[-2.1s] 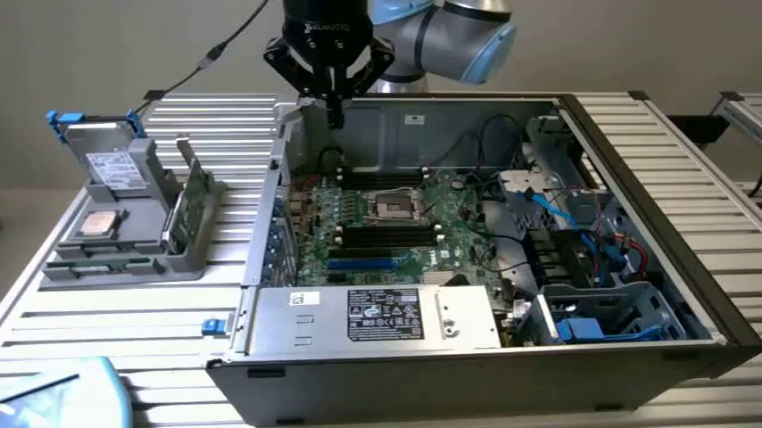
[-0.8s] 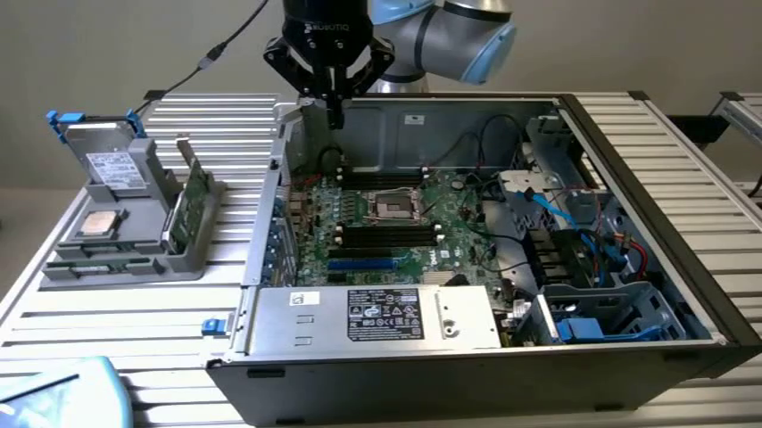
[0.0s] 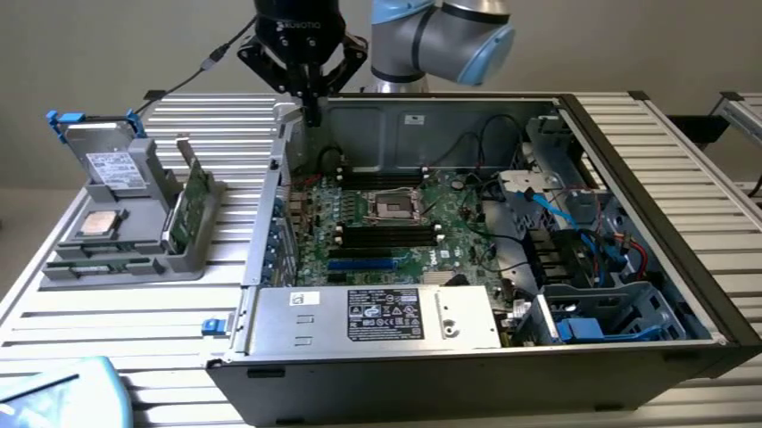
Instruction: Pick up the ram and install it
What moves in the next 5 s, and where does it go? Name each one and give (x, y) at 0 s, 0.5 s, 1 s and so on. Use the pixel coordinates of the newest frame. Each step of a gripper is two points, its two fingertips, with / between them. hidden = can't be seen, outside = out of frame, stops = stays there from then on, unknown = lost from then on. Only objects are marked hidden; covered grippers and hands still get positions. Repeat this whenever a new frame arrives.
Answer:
gripper: (315, 120)/(315, 120) (296, 118)/(295, 118) (277, 115)/(276, 115) (258, 113)/(257, 113) (239, 112)/(239, 112) (221, 111)/(220, 111) (202, 112)/(201, 112) (183, 112)/(182, 112) (163, 113)/(162, 113) (144, 114)/(143, 114) (125, 118)/(124, 118)

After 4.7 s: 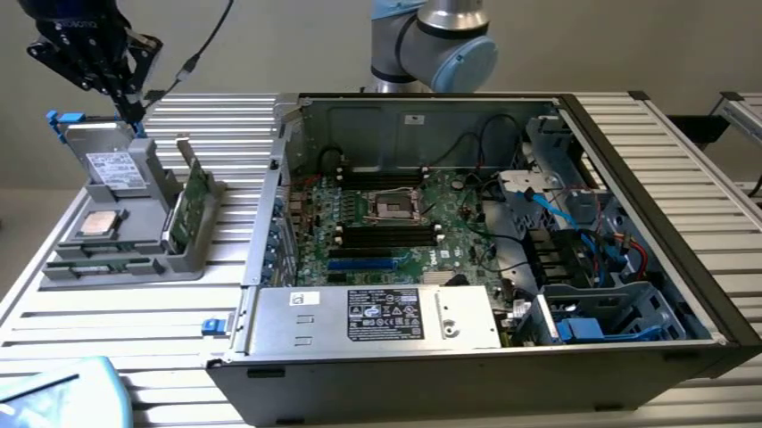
gripper: (136, 115)/(136, 115) (117, 119)/(116, 119) (96, 124)/(96, 124) (77, 130)/(76, 130) (70, 132)/(69, 132) (69, 132)/(69, 132) (69, 132)/(69, 132) (69, 133)/(69, 133) (71, 136)/(70, 136) (72, 139)/(72, 140) (74, 143)/(73, 143)

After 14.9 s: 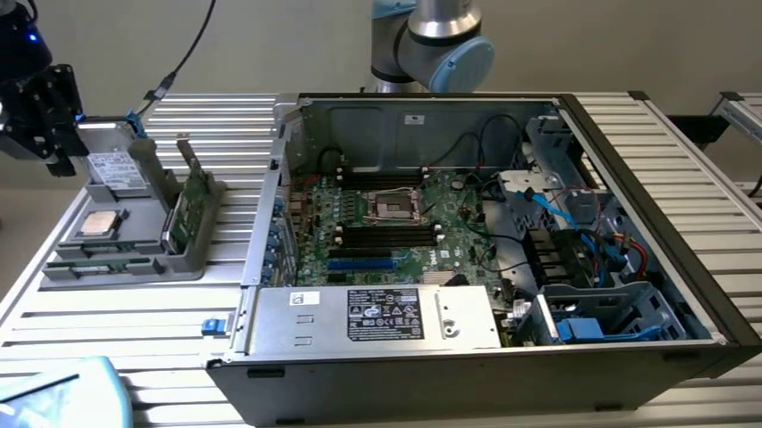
gripper: (76, 153)/(64, 171) (77, 159)/(65, 177) (76, 169)/(64, 186) (74, 180)/(62, 199) (74, 191)/(62, 210) (76, 199)/(65, 219) (81, 206)/(71, 226) (85, 212)/(75, 231) (89, 217)/(79, 237) (92, 223)/(82, 243) (95, 229)/(86, 248)

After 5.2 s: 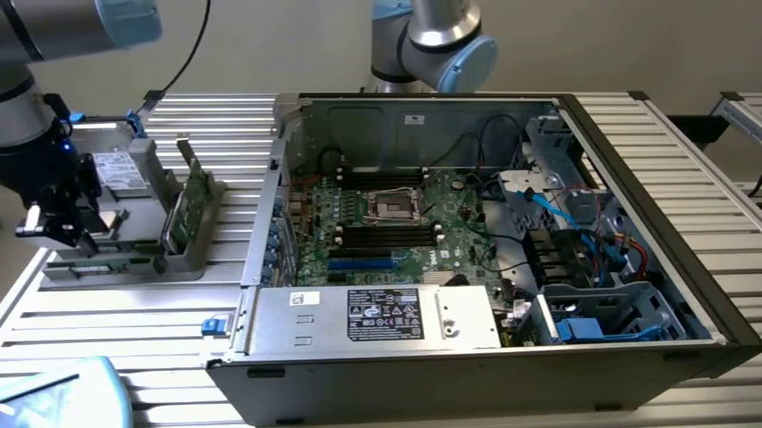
gripper: (96, 231)/(87, 251) (101, 237)/(92, 257) (106, 242)/(97, 262) (111, 246)/(103, 266) (115, 250)/(108, 270) stops

